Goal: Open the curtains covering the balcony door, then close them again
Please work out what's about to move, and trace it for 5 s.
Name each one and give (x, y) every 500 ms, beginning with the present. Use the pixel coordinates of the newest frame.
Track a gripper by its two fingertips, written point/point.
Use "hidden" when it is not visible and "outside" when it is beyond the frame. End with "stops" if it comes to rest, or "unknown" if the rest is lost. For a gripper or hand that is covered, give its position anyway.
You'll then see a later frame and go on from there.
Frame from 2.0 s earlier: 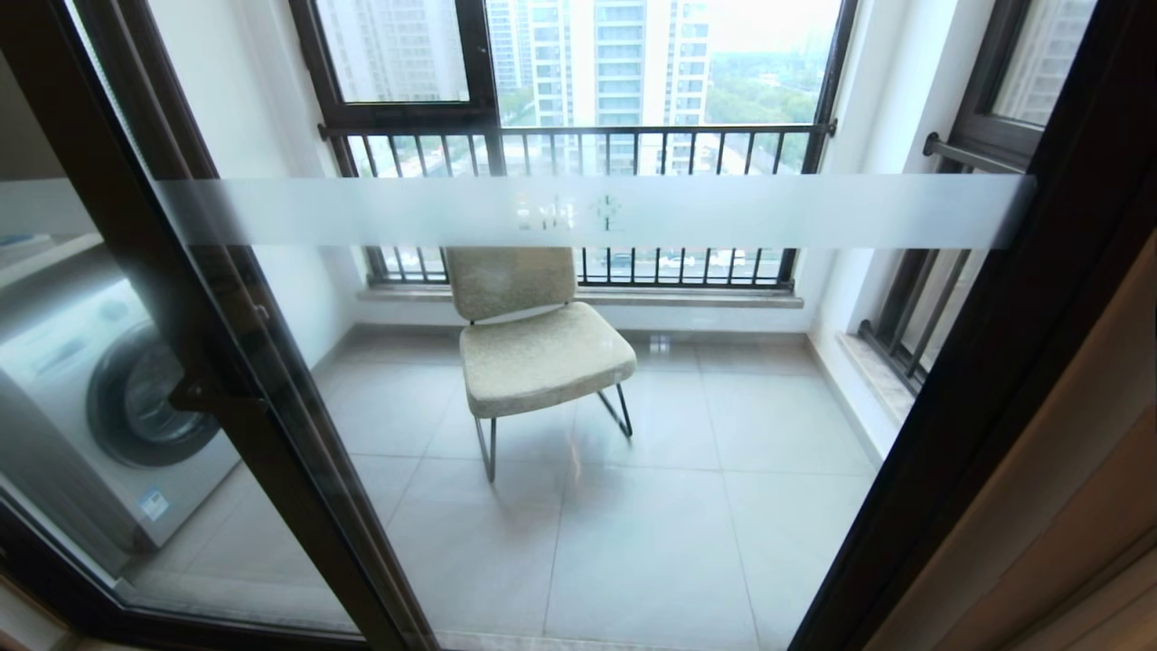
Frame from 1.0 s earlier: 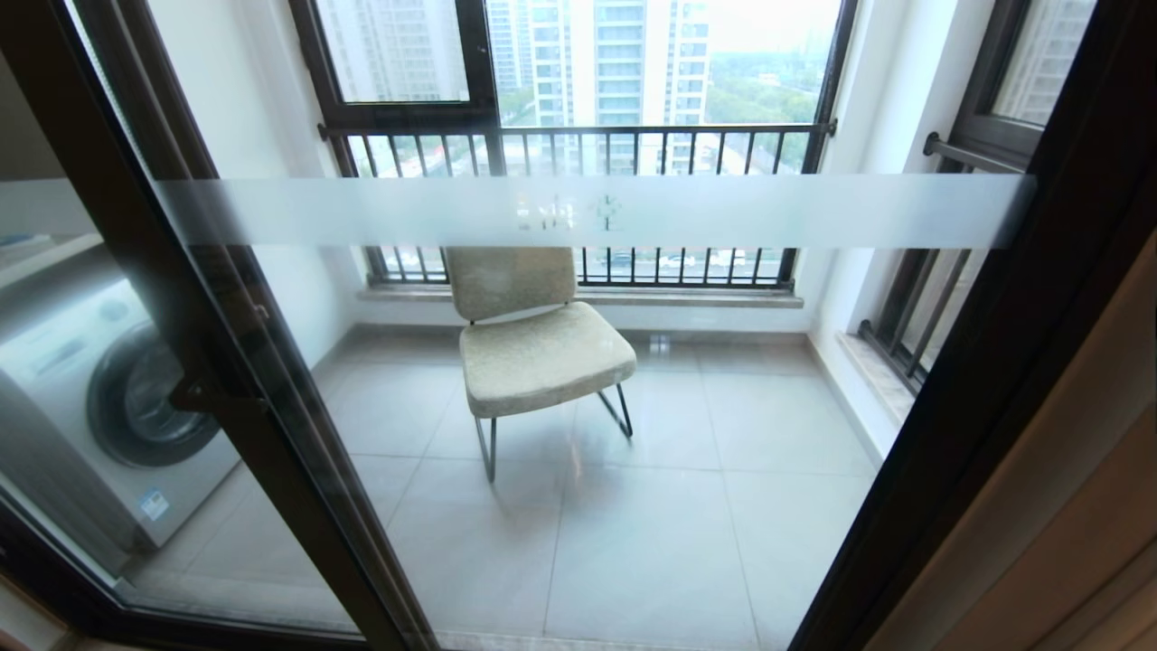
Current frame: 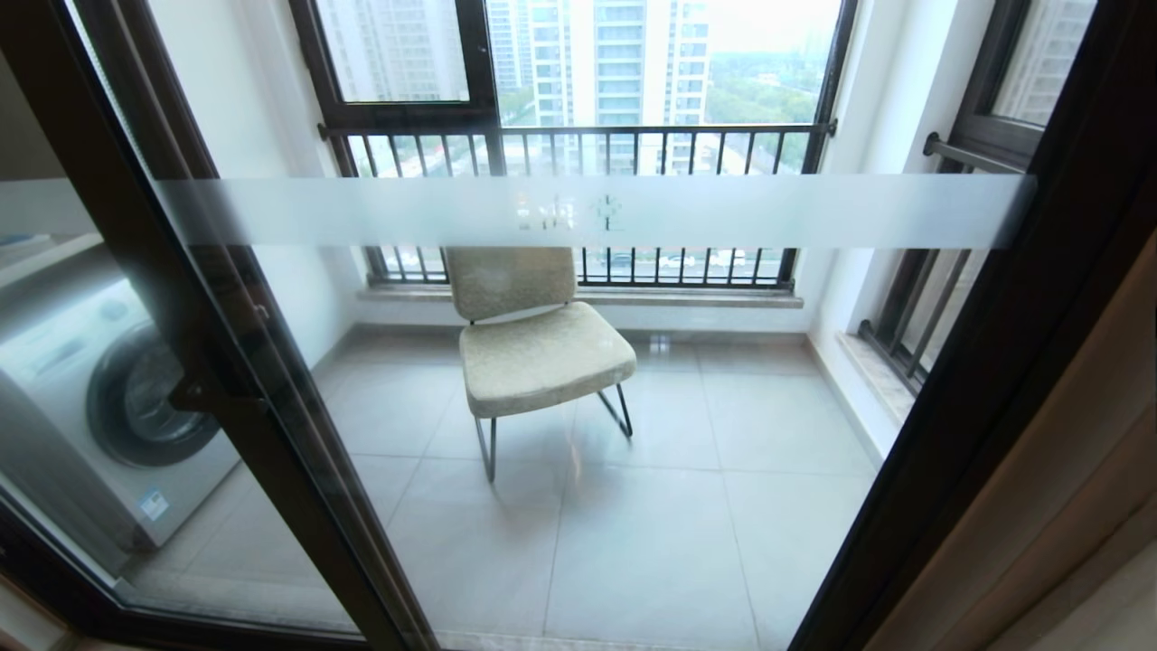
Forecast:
white sheer curtain: (1103, 579) (1103, 579) (1100, 579) (1086, 560) (1079, 548) (1078, 541) (1080, 544) (1082, 551) stops

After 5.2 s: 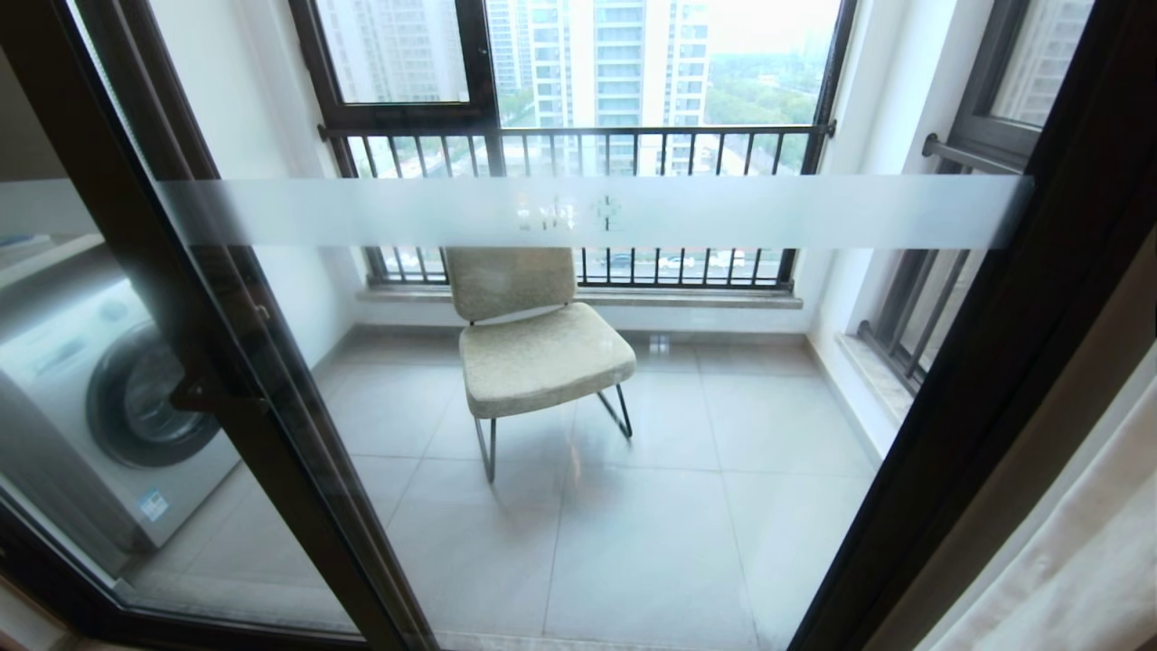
white sheer curtain: (1085, 555) (1085, 555) (1085, 555) (1085, 555) (1085, 555) (1085, 555) (1085, 552) (1080, 545) (1076, 539) (1072, 532) (1070, 528)

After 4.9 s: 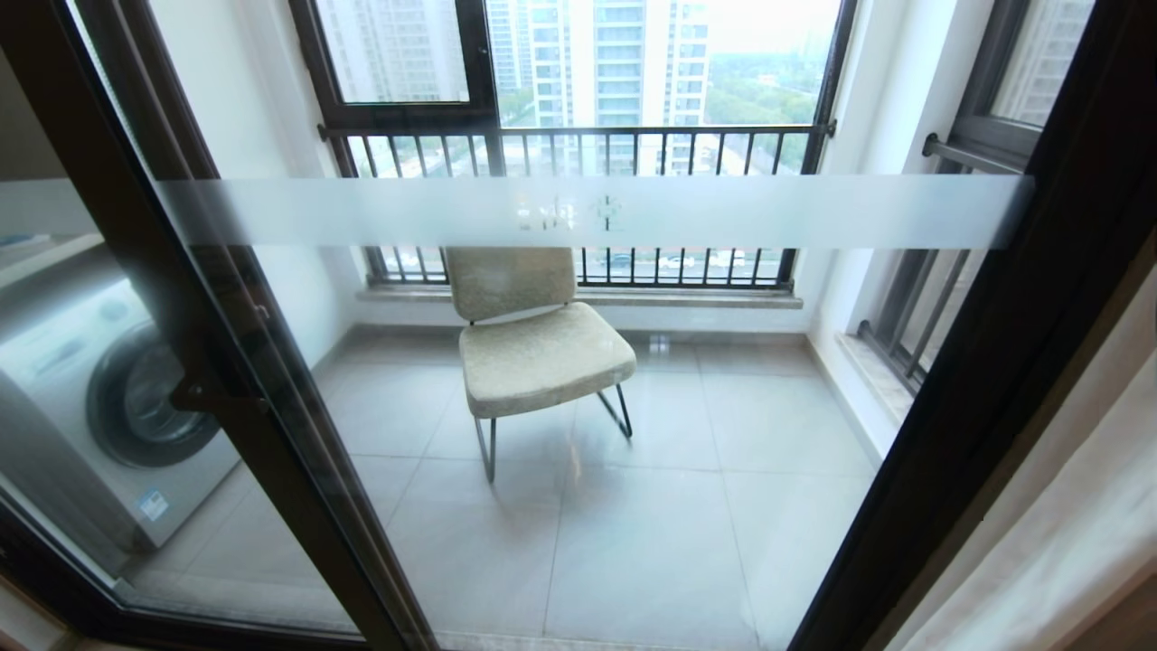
white sheer curtain: (1070, 528) (1067, 524) (1067, 524) (1067, 524) (1068, 524) (1063, 510) (1049, 472) (1036, 438) (1024, 423) (1013, 408) (1001, 395)
right gripper: outside outside outside outside outside outside outside outside (1109, 162)/(1118, 155) (1076, 139)/(1085, 132) (1030, 129)/(1039, 122)

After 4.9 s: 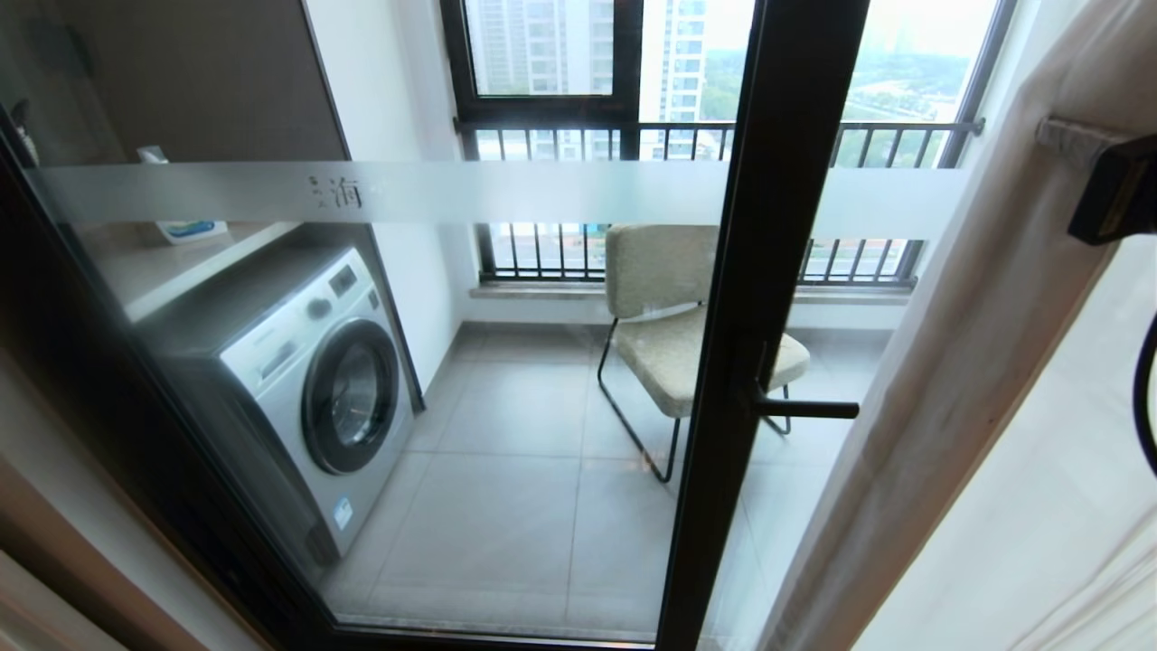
white sheer curtain: (1003, 398) (993, 389) (983, 379) (976, 372) (964, 365) (948, 360) (937, 355) (954, 370) (987, 400) (1020, 430) (1040, 467)
right gripper: (1039, 130)/(1048, 123) (1005, 126)/(1014, 118) (986, 133)/(995, 124) (973, 122)/(982, 113) (946, 114)/(955, 106) (902, 108)/(911, 100) (864, 113)/(873, 105) (897, 124)/(906, 115) (969, 132)/(979, 124) (1041, 140)/(1052, 132) (1067, 171)/(1108, 161)

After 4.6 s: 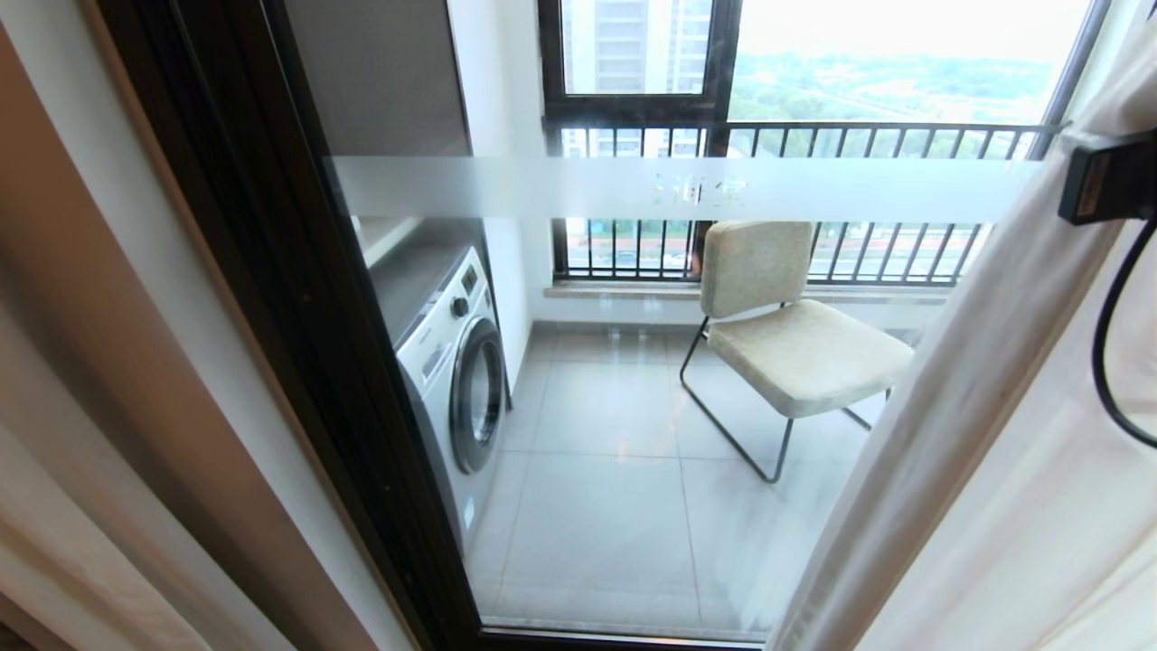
white sheer curtain: (1027, 436) (1043, 475) (1058, 511) (1069, 535) (1078, 546) (1086, 557) (1084, 555) (1074, 539) (1069, 533) (1074, 540) (1083, 550)
right gripper: (1056, 141)/(1067, 134) (1069, 178)/(1119, 168) (1078, 201)/(1150, 188) outside outside outside outside outside outside outside outside

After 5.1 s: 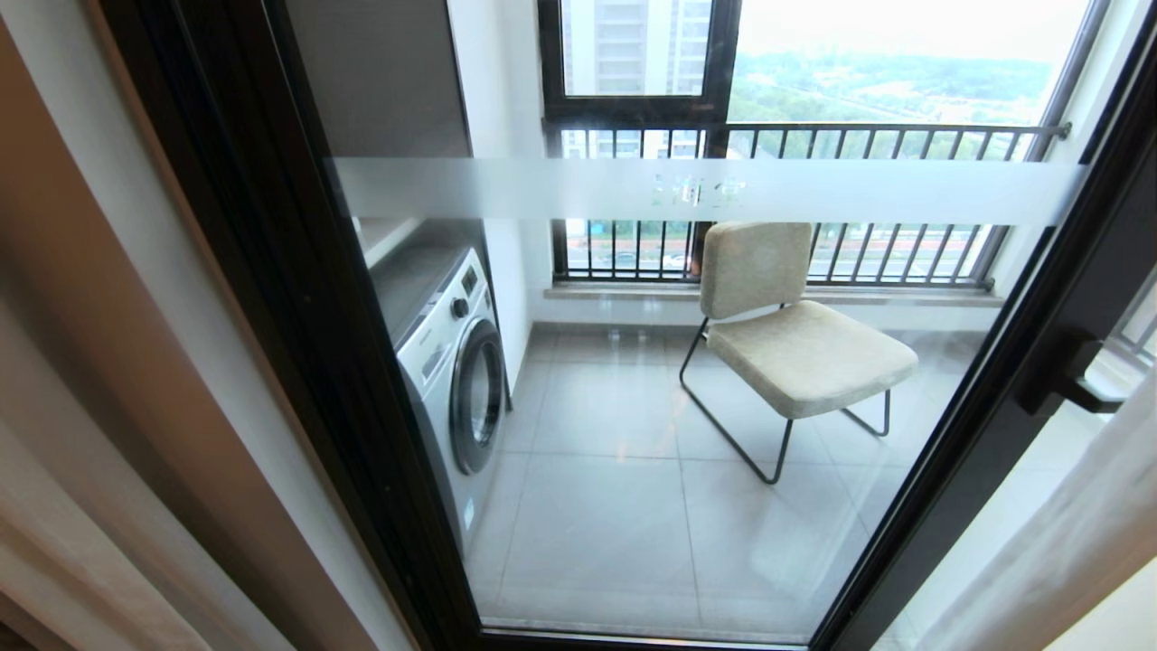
white sheer curtain: (1085, 553) (1087, 556) (1084, 552) (1077, 545) (1074, 538) (1076, 541) (1088, 561) (1099, 577) stops

